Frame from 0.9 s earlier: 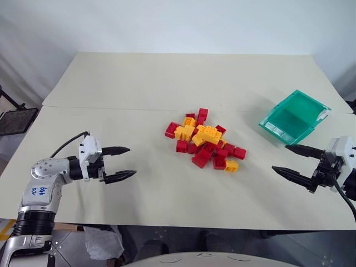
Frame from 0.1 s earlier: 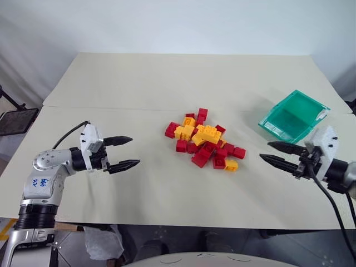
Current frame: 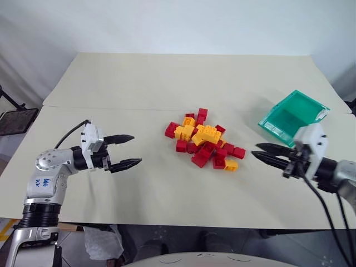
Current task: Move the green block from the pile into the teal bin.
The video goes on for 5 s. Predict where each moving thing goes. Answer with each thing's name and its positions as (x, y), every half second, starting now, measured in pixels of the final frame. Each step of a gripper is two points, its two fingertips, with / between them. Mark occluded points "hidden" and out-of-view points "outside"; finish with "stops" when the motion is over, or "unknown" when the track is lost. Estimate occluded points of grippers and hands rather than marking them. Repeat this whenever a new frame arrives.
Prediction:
green block: hidden hidden hidden (217, 129) (220, 129) (221, 129) (225, 130) (222, 129) (220, 128) stops
large yellow block: (209, 134) (209, 134) (207, 132) (228, 130) (234, 132) (235, 134) (245, 142) stops
long yellow block: (217, 140) hidden hidden (225, 123) (226, 123) (231, 124) (234, 126) (232, 125) (229, 124) (228, 123) (227, 122)
yellow block: (199, 139) (199, 139) (196, 135) (209, 122) (210, 122) (212, 122) (214, 122) (212, 122) (209, 121) stops
red block: (220, 130) (219, 130) (218, 126) (226, 113) (226, 113) (230, 114) (233, 115) (230, 114) (228, 113) stops
left gripper: (135, 137)/(142, 160) (141, 132)/(146, 158) (142, 133)/(148, 159) (142, 135)/(149, 160) (143, 133)/(150, 158) (142, 132)/(150, 157) (142, 131)/(150, 156) (142, 130)/(149, 155) (142, 130)/(149, 155) (143, 130)/(149, 154) (146, 130)/(153, 156)
right gripper: (255, 145)/(251, 152) (193, 153)/(191, 155) (187, 144)/(186, 146) (210, 133)/(210, 136) (225, 116)/(225, 118) (231, 129)/(231, 131) (255, 145)/(254, 147) (262, 138)/(256, 148) (268, 130)/(259, 148) (252, 122)/(241, 144) (218, 112)/(211, 132)

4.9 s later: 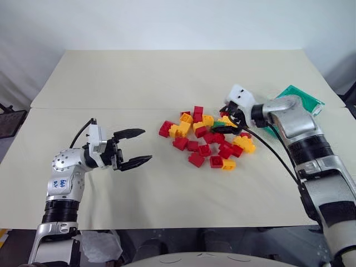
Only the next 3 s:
green block: (218, 127) (216, 128) (217, 130) (219, 121) (281, 97) (286, 115) (286, 121)
long yellow block: (228, 122) (225, 122) (226, 123) hidden (237, 122) stops
left gripper: (146, 131)/(152, 156) (145, 129)/(153, 154) (145, 129)/(153, 154) (147, 130)/(155, 155) (186, 114)/(192, 142) (201, 108)/(210, 133) (202, 103)/(212, 127)
right gripper: (219, 111)/(211, 130) (214, 119)/(210, 138) (215, 123)/(211, 141) (221, 115)/(216, 127) (285, 92)/(274, 103) (290, 93)/(277, 106) (288, 95)/(271, 108)

